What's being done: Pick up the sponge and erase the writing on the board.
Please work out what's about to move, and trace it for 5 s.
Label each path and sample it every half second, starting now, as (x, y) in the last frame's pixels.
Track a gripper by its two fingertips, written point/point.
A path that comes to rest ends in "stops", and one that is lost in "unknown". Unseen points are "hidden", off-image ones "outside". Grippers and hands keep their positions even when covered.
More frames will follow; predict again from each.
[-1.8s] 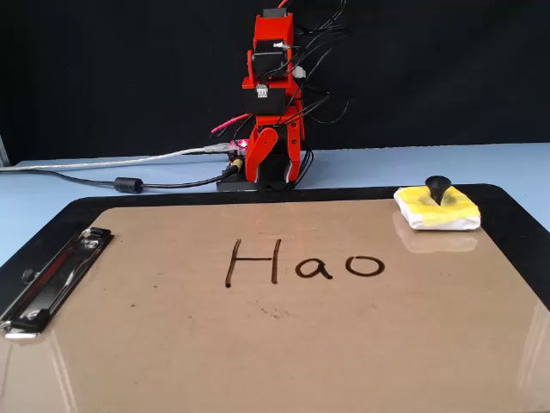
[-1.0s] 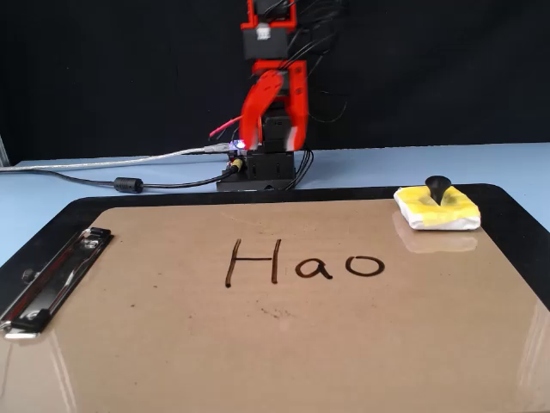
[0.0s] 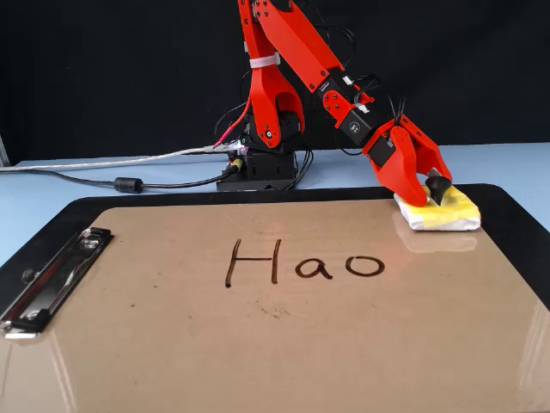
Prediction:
yellow and white sponge with black knob: (437, 206) (437, 206) (437, 198) (287, 165) (237, 197) (223, 238) (225, 249) (245, 232) (248, 244) (262, 256) (272, 258)
red robot gripper: (425, 204)/(448, 183) (439, 207)/(455, 192) (442, 196)/(456, 184) (275, 163)/(295, 162) (218, 198)/(237, 200) (202, 241)/(217, 244) (203, 251)/(219, 253) (226, 234)/(240, 236) (228, 245)/(244, 246) (245, 260)/(261, 260) (259, 262)/(275, 261)

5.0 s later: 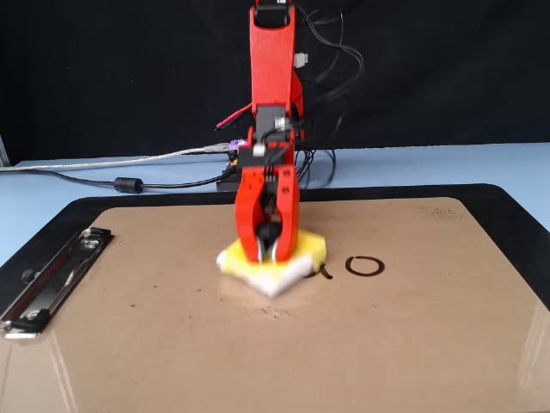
yellow and white sponge with black knob: (272, 258) (283, 254) (312, 268) (340, 283) (351, 262) (370, 251) (406, 267) (386, 216) (446, 198) (454, 206) (445, 210)
red robot gripper: (259, 262)/(275, 261) (271, 257)/(288, 256) (305, 273)/(323, 271) (339, 288)/(358, 286) (354, 267)/(371, 263) (378, 256)/(394, 250) (417, 273)/(434, 266) (394, 221)/(411, 215) (461, 201)/(477, 190) (467, 214)/(487, 197) (392, 165)/(427, 151)

